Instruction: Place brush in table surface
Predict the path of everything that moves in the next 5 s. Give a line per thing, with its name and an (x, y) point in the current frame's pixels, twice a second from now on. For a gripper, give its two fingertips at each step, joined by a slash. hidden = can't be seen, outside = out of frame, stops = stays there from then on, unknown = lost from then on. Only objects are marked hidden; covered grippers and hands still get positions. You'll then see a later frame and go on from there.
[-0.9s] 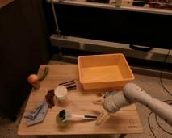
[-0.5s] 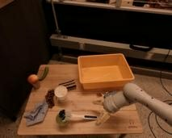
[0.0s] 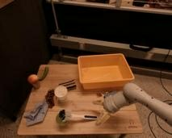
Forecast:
white dish brush with black bristles: (76, 117) (76, 117) (76, 117) (76, 117) (76, 117) (76, 117) (76, 117) (76, 117) (76, 117) (79, 116) (89, 103)
robot's right gripper: (96, 122)/(92, 103) (96, 122)/(92, 103) (96, 122)/(92, 103) (96, 122)/(92, 103) (96, 122)/(92, 103) (91, 123)/(88, 103) (85, 124)/(82, 104) (81, 125)/(78, 105) (77, 127)/(74, 111) (75, 121)/(74, 116) (82, 108)/(82, 107)

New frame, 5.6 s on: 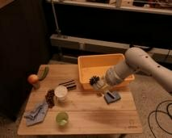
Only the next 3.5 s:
white dish brush with black bristles: (101, 88) (105, 83) (110, 79) (99, 91) (90, 105) (86, 112) (86, 114) (86, 115)
robot's right gripper: (98, 88)/(97, 87) (104, 82)/(104, 81) (106, 81)/(106, 79) (96, 92)/(95, 91) (85, 105)/(85, 104) (78, 116)/(78, 115) (79, 121)/(77, 112) (81, 124)/(77, 107)

